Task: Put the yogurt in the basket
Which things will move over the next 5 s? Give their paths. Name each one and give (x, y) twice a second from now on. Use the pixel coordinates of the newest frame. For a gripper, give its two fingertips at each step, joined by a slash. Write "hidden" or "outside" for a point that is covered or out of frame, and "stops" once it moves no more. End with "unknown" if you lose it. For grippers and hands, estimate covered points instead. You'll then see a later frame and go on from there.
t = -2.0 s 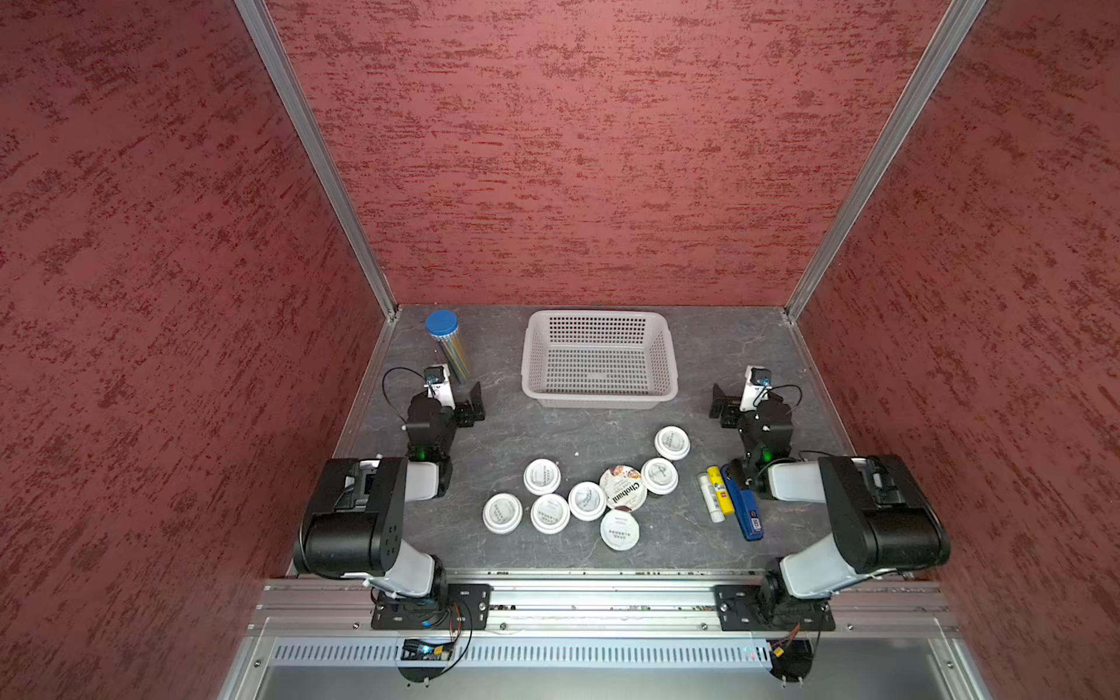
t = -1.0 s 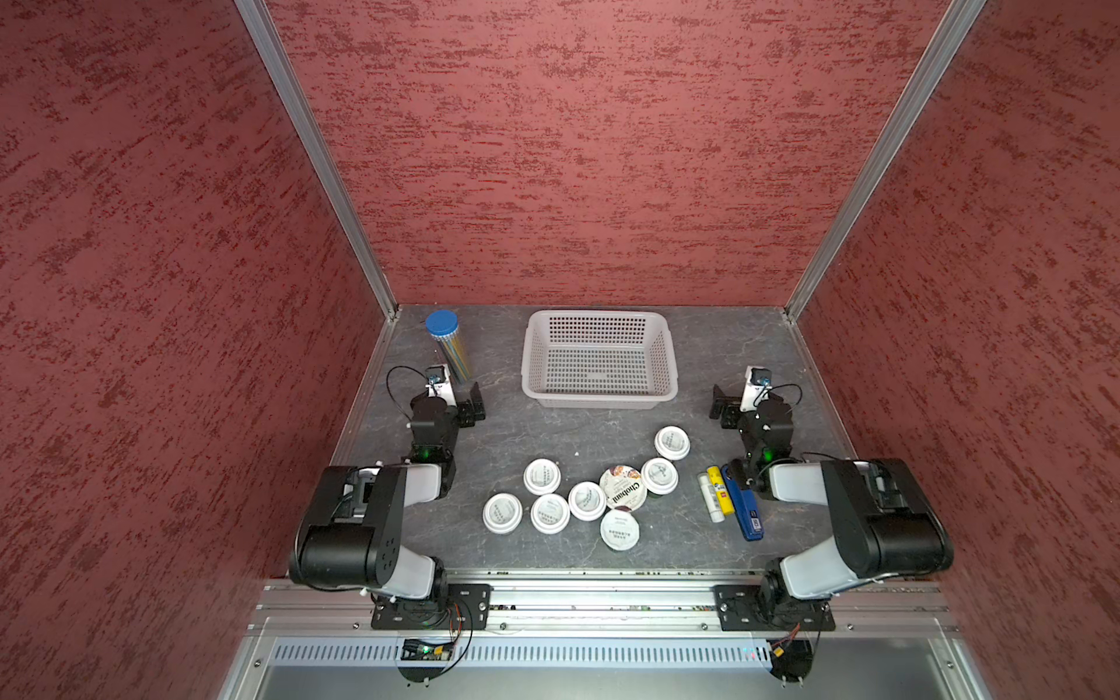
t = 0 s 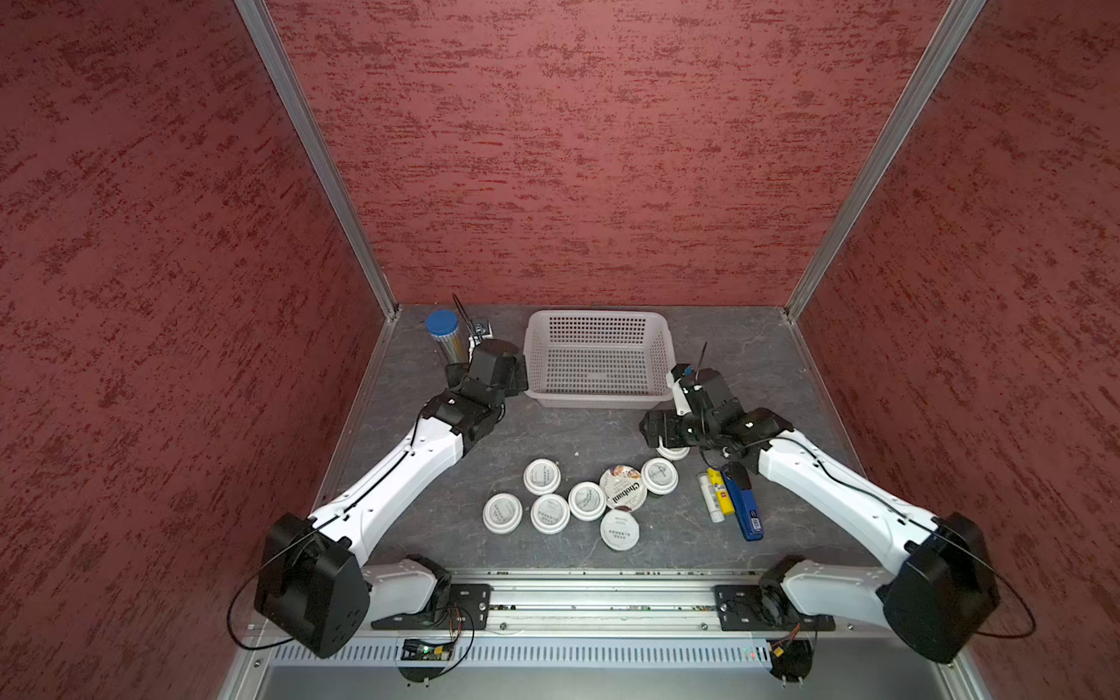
small white yogurt cup: (672, 444) (672, 444) (672, 444) (672, 444) (672, 444) (672, 444) (672, 444) (675, 439) (681, 418) hidden (624, 335)
robot's left gripper: (465, 366)/(513, 360) (473, 377)/(519, 370) (479, 380)/(525, 372) (483, 384)/(528, 377) (486, 386)/(531, 379) (489, 387)/(534, 380) (489, 387)/(533, 380) (486, 384)/(530, 375) stops
robot's right gripper: (639, 429)/(679, 426) (645, 440)/(687, 440) (649, 441)/(691, 441) (654, 436)/(689, 436) (655, 441)/(689, 440) (656, 441)/(688, 440) (658, 440)/(688, 439) (663, 439)/(693, 438) (671, 397)/(703, 396) (632, 328)/(662, 326) (615, 330)/(641, 326)

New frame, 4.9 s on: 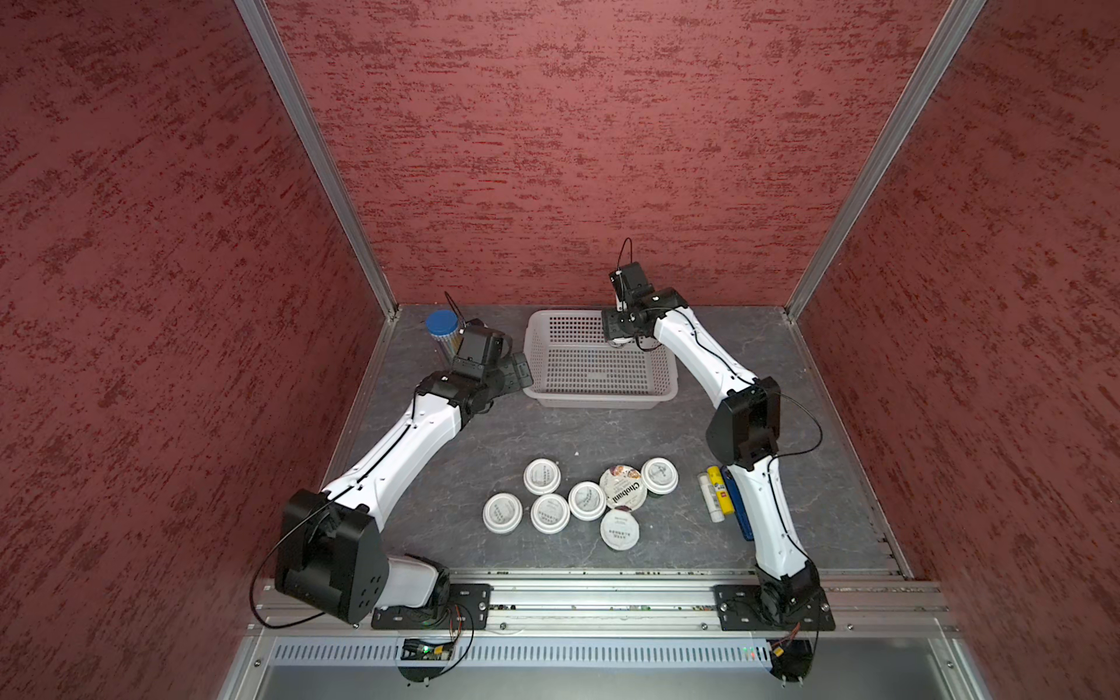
robot's left gripper: (483, 380)/(525, 367) (490, 382)/(531, 369) (493, 380)/(534, 368) (493, 380)/(534, 368) (517, 374)/(559, 367) (520, 383)/(563, 378) stops
robot's right gripper: (611, 326)/(638, 323) (623, 332)/(650, 329) (625, 337)/(653, 333) (626, 337)/(654, 332) (630, 346)/(662, 340) (633, 443)/(667, 433) (639, 475)/(678, 468) (642, 480)/(676, 474) (647, 474)/(680, 469) (644, 470)/(687, 465) (646, 463)/(683, 459)

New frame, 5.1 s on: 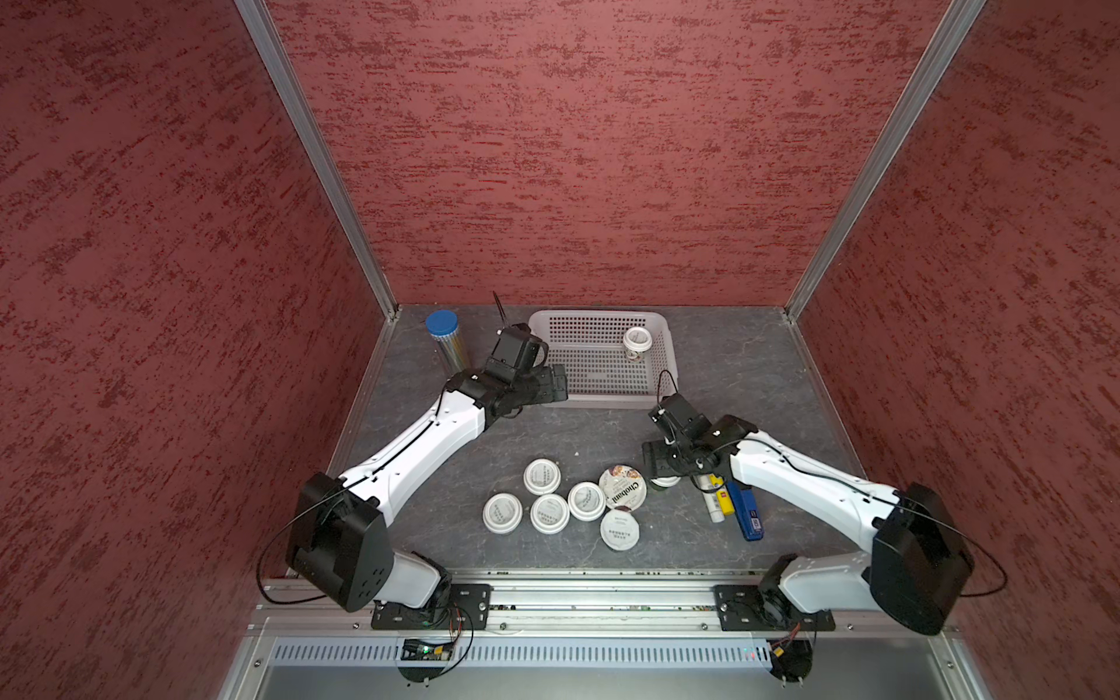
green yogurt cup with white lid: (663, 473) (663, 473) (666, 473) (670, 473) (671, 472) (672, 461) (657, 408) (630, 362) (617, 353) (605, 342) (605, 340)
robot's right gripper: (646, 464)/(683, 461) (647, 468)/(680, 465) (648, 468)/(684, 464) (654, 469)/(687, 464) (656, 468)/(687, 464) (657, 458)/(688, 454) (641, 401)/(672, 395) (616, 354)/(645, 349) (605, 344)/(632, 339) (596, 338)/(621, 332) (596, 333)/(622, 327)

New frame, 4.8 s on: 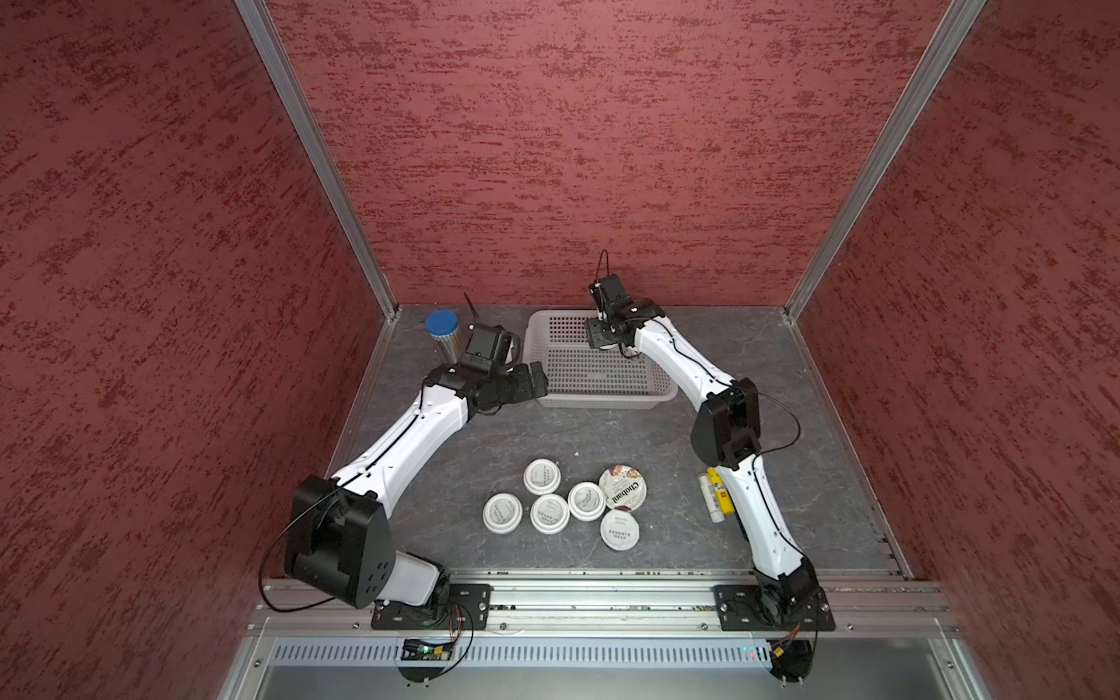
robot's right gripper: (596, 333)/(622, 327) (596, 339)/(622, 333) (596, 339)/(624, 331) (596, 335)/(624, 328) (599, 333)/(627, 325) (597, 333)/(627, 326) (597, 340)/(628, 331) (586, 399)/(616, 383) (602, 450)/(631, 435) (628, 479)/(658, 474) (631, 491)/(652, 490)

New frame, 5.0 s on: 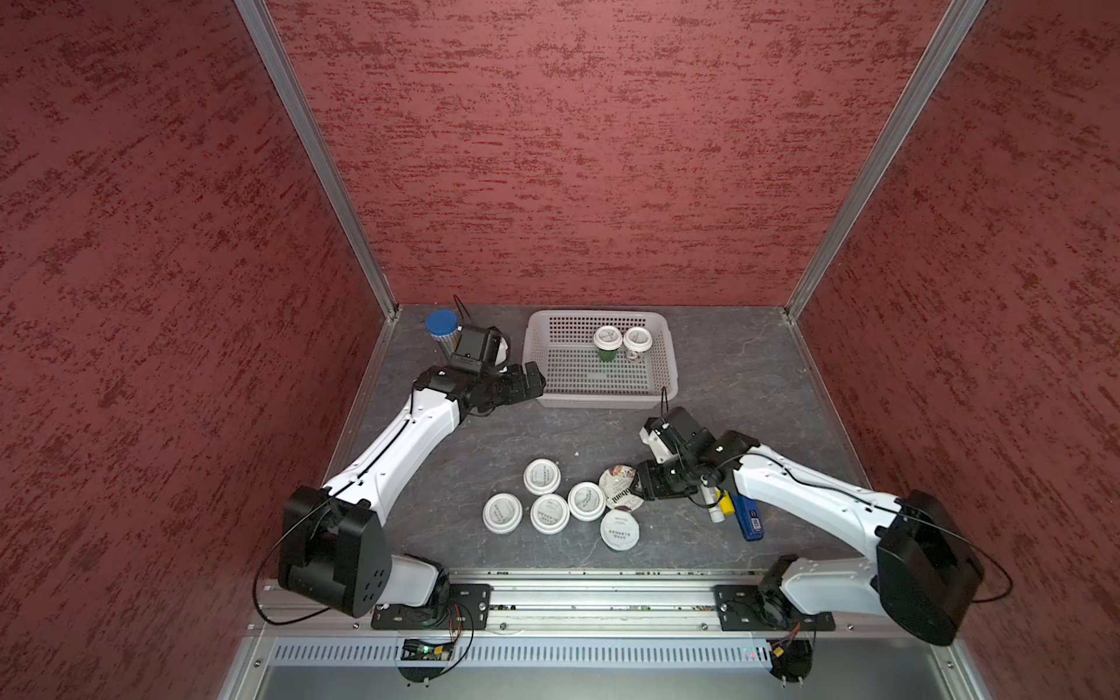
wide Chobani yogurt cup: (623, 488) (623, 488) (623, 486) (624, 484) (632, 478) (633, 478) (633, 478) (632, 478) (625, 474) (623, 454) (618, 431)
robot's right gripper: (631, 492)/(652, 490) (636, 489)/(651, 489) (637, 481)/(645, 481) (639, 476)/(645, 476) (648, 470)/(657, 470) (640, 456)/(654, 459) (639, 464)/(651, 468) (639, 463)/(647, 465) (642, 465)/(645, 466) (643, 462)/(645, 463) (638, 414)/(640, 415)

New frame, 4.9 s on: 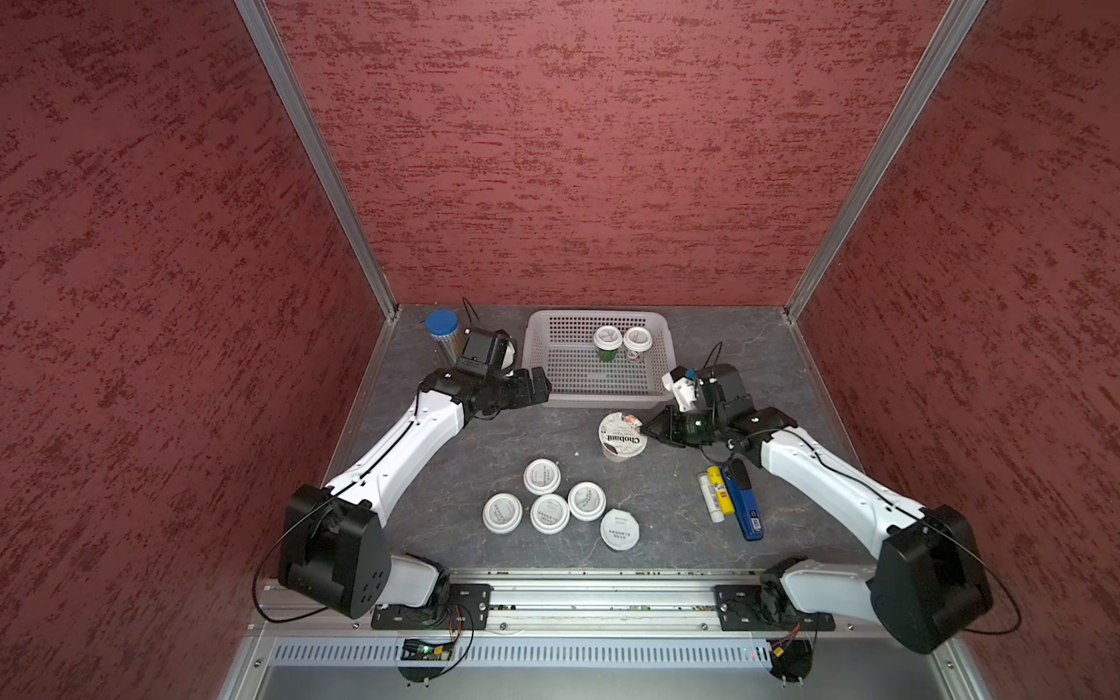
wide Chobani yogurt cup: (621, 437) (603, 404) (584, 371) (565, 338) (569, 339) (572, 341) stops
robot's right gripper: (641, 432)/(643, 432) (602, 342)/(604, 342) (578, 328)/(580, 328) (583, 331)/(585, 331) (587, 332)/(589, 332) (589, 332)/(592, 332) (589, 336)/(599, 336) stops

